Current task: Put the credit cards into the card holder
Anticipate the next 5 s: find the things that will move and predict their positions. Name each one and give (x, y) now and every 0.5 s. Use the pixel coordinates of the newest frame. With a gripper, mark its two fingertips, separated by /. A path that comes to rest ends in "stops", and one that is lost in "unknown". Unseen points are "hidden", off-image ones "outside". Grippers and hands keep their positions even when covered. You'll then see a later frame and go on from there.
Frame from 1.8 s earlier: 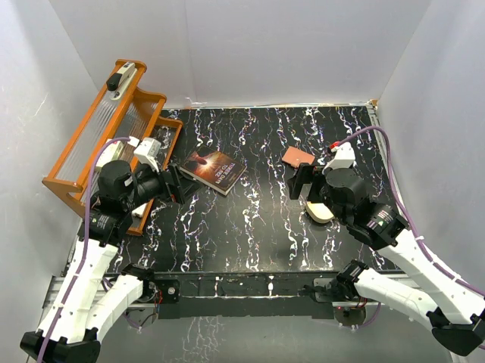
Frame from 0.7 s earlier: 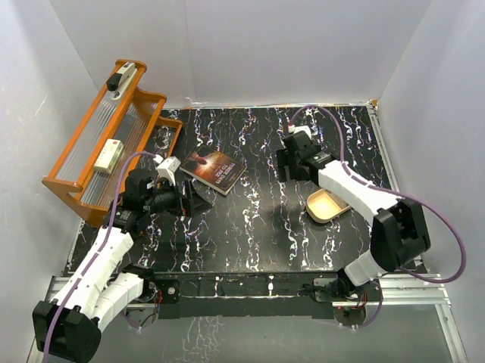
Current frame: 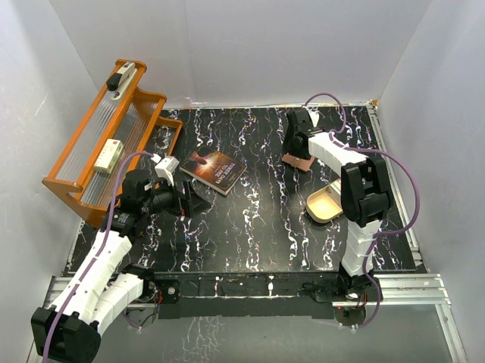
salmon leather card holder: (298, 158) (298, 159) (297, 159) (292, 172) (276, 187) (250, 195) (232, 200) (224, 202) stops
robot's left gripper: (192, 200)/(210, 203) (192, 199)/(210, 203) (192, 199)/(210, 203) (193, 200)/(210, 203) (195, 203)/(211, 202) (206, 201)/(218, 192) (211, 199)/(221, 190) (216, 201)/(220, 195) (218, 201)/(219, 200) stops
robot's right gripper: (288, 153)/(300, 156) (292, 156)/(302, 160) (295, 163)/(298, 164) (294, 177)/(297, 177) (278, 190)/(281, 190) (257, 199)/(259, 198) (240, 202)/(241, 200) (232, 204)/(233, 202) (231, 200)/(232, 198) (236, 196)/(240, 193) (225, 191)/(240, 189)

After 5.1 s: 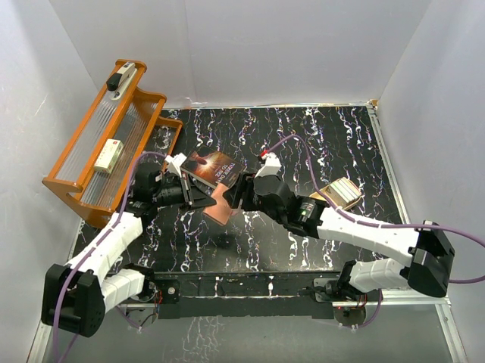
salmon leather card holder: (221, 204) (221, 198) (221, 199) (221, 200) (224, 205) (227, 215) (230, 220) (229, 220) (230, 220) (236, 222) (240, 223)
robot's left gripper: (215, 201)/(216, 201) (215, 196)/(216, 196) (215, 196)/(216, 196) (216, 198)/(216, 198) (216, 207)/(217, 206) (209, 224)/(217, 219) (207, 224)/(217, 217) (207, 226)/(217, 218) (207, 224)/(217, 217) (208, 224)/(218, 216) (210, 222)/(220, 214)
robot's right gripper: (225, 193)/(239, 193) (236, 210)/(246, 212) (234, 208)/(244, 211) (236, 208)/(237, 208) (242, 211)/(244, 212) (246, 221)/(247, 221) (250, 221)/(252, 221) (236, 214)/(238, 214) (253, 219)/(255, 219) (263, 222)/(265, 222) (268, 226)/(269, 226)

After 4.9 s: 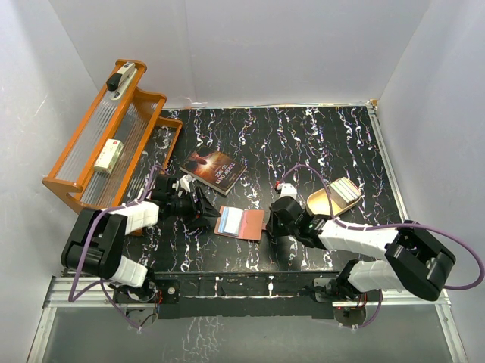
salmon leather card holder: (239, 223) (242, 224) (246, 224) stops
robot's left gripper: (210, 223)/(219, 215) (216, 223)/(225, 214) (224, 219)/(229, 212) (231, 220)/(236, 214) (234, 221)/(237, 218) (235, 222)/(239, 219) (228, 221)/(236, 217) (227, 222)/(237, 217) (237, 223)/(240, 220) stops
robot's right gripper: (268, 226)/(269, 226) (269, 228)/(271, 228) (269, 229)/(271, 229) (270, 230)/(272, 230) (270, 228)/(276, 227) (257, 201)/(263, 202) (256, 218)/(260, 218) (258, 223)/(262, 223) (256, 222)/(260, 222) (255, 222)/(259, 222) (251, 226)/(255, 225)

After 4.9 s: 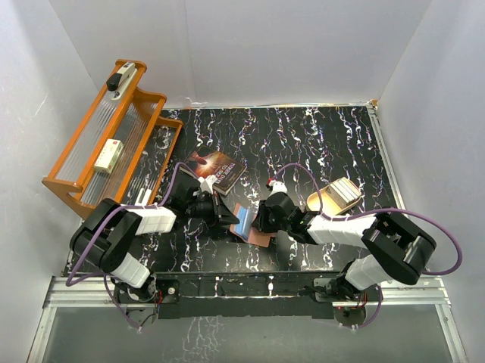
salmon leather card holder: (251, 225) (240, 227) (238, 227) (238, 227) (238, 228) stops
robot's left gripper: (239, 221)/(239, 221) (226, 223)/(227, 223) (224, 224)/(225, 224) (225, 224)/(225, 223) (224, 225)/(225, 224) (224, 226)/(225, 226) (225, 226)/(226, 226) (224, 227)/(225, 226) (224, 228)/(225, 227) (225, 227)/(226, 226) (220, 227)/(224, 225)
robot's right gripper: (253, 224)/(256, 224) (240, 229)/(250, 228) (229, 228)/(244, 228) (227, 233)/(243, 232) (230, 233)/(245, 232) (246, 219)/(260, 219) (229, 225)/(245, 224) (231, 230)/(244, 229) (246, 227)/(261, 225) (240, 218)/(251, 217) (235, 228)/(247, 226)

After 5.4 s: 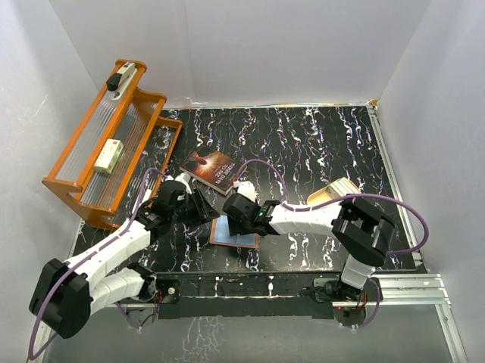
robot's left gripper: (211, 218)/(219, 214) (220, 225)/(224, 223) (216, 230)/(221, 228) (222, 219)/(230, 216) (220, 210)/(238, 208) (205, 207)/(226, 212) (199, 204)/(221, 210) stops
robot's right gripper: (233, 228)/(247, 226) (235, 230)/(248, 226) (243, 232)/(255, 228) (247, 194)/(261, 190) (298, 166)/(314, 163) (323, 175)/(341, 170) (331, 190)/(347, 182) (337, 193)/(352, 185) (338, 192)/(350, 185) (341, 190)/(348, 186) (341, 188)/(343, 187)

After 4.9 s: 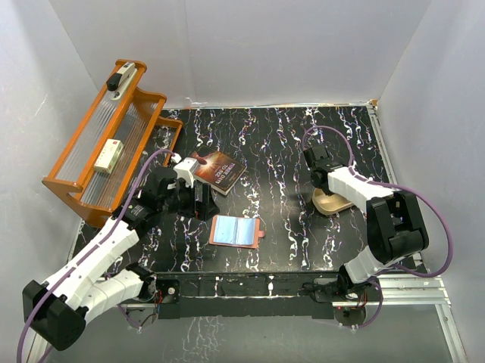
grey credit card: hidden hidden (282, 173) (259, 200) (242, 224) (242, 229) (243, 231) (243, 231) (241, 231) stops
robot's left gripper: (197, 203)/(219, 210) (196, 203)/(219, 209) (200, 209)/(217, 211) (215, 219)/(216, 219) (215, 228)/(216, 228) (214, 235)/(215, 235) (215, 236)/(216, 235) (215, 236)/(215, 236) (212, 229)/(214, 228) (209, 235)/(211, 235) (209, 235)/(211, 235)
robot's right gripper: (342, 189)/(343, 188) (337, 184)/(338, 183) (311, 167)/(312, 167) (253, 205)/(254, 205) (243, 222)/(244, 222) (241, 227)/(243, 228) (247, 227)/(248, 227) (245, 227)/(246, 228) stops

